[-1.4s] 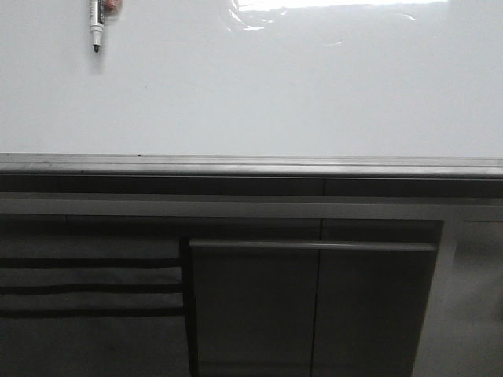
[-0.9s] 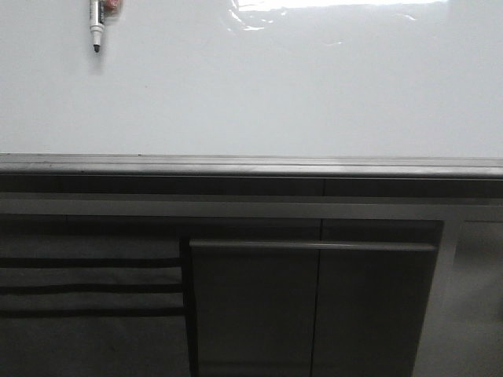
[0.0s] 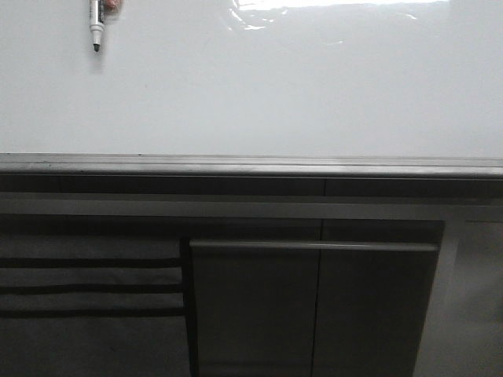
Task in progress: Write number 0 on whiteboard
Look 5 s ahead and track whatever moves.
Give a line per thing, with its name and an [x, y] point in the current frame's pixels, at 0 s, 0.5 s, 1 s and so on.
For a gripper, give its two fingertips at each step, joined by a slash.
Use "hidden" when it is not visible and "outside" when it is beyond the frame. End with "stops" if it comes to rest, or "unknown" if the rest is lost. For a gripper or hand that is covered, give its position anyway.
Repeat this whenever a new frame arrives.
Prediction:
marker with taped red magnet: [99, 17] [99, 17] [99, 17] [99, 17] [99, 17] [96, 17] [89, 16] [81, 15] [97, 31] [149, 72] [157, 80]
left gripper: outside outside outside outside [90, 10]/[39, 9] [122, 26]/[77, 24] [97, 36]/[71, 28] [71, 47]/[64, 33] [69, 77]/[72, 51] [105, 137]/[104, 90] [109, 148]/[108, 97]
right gripper: outside outside outside outside outside outside outside outside [368, 59]/[385, 56] [261, 98]/[264, 55] [215, 109]/[229, 58]

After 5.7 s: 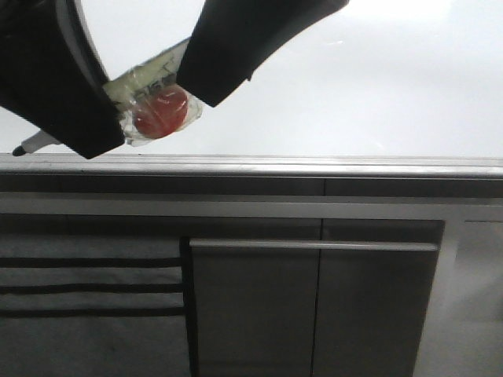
marker with taped red magnet: [154, 80] [177, 62] [281, 30] [403, 21] [384, 54] [339, 92] [330, 36] [267, 6] [226, 19] [210, 17] [175, 10]
left gripper: [106, 147]/[106, 94] [106, 114]/[106, 56] [106, 80]/[107, 17] outside outside outside outside outside [107, 83]/[106, 15] [189, 82]/[180, 26] [180, 66]/[167, 16]
right gripper: [195, 93]/[204, 55] [227, 70]/[231, 36] [336, 34]/[334, 11] [447, 28]/[442, 13] [417, 60]/[410, 44] [370, 92]/[356, 78] [378, 42]/[362, 27] outside [321, 9]/[309, 0] [310, 8]/[303, 0] outside

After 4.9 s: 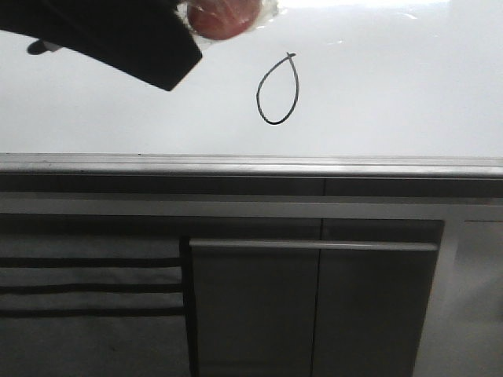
marker with taped red magnet: [185, 12] [138, 5] [107, 20] [84, 33] [85, 39] stops
left gripper: [185, 72]/[173, 20] [159, 39]/[141, 0] [124, 45]/[105, 24] [95, 51]/[75, 45] [93, 56]/[70, 51] [57, 2]/[4, 2] outside outside outside outside outside

